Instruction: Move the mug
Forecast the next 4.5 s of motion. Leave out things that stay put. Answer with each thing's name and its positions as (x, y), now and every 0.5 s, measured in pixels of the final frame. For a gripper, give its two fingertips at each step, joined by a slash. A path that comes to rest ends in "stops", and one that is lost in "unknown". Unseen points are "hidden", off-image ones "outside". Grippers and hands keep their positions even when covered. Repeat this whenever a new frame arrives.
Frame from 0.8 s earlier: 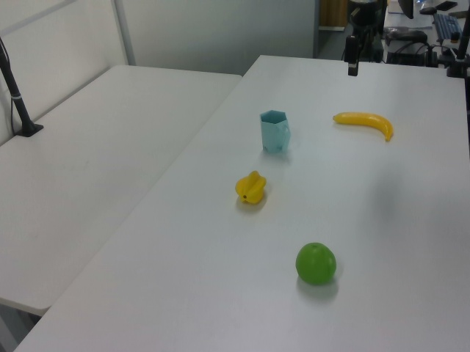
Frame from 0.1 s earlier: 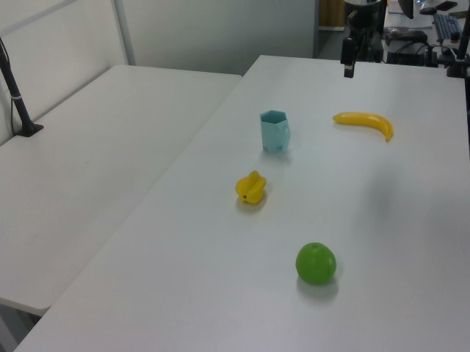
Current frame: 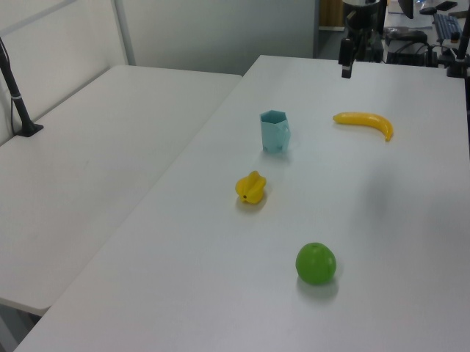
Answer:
light blue hexagonal mug: (275, 131) (275, 131) (275, 131) (274, 131) (276, 126) (295, 127) (316, 141) (323, 147) stops
gripper: (358, 60)/(345, 77) (325, 90)/(305, 102) (306, 126)/(283, 135) (291, 137)/(277, 143) (286, 137)/(280, 140) (311, 129)/(306, 133) (340, 149)/(336, 154) (352, 139)/(340, 157) (346, 96)/(332, 116) (358, 50)/(347, 66)

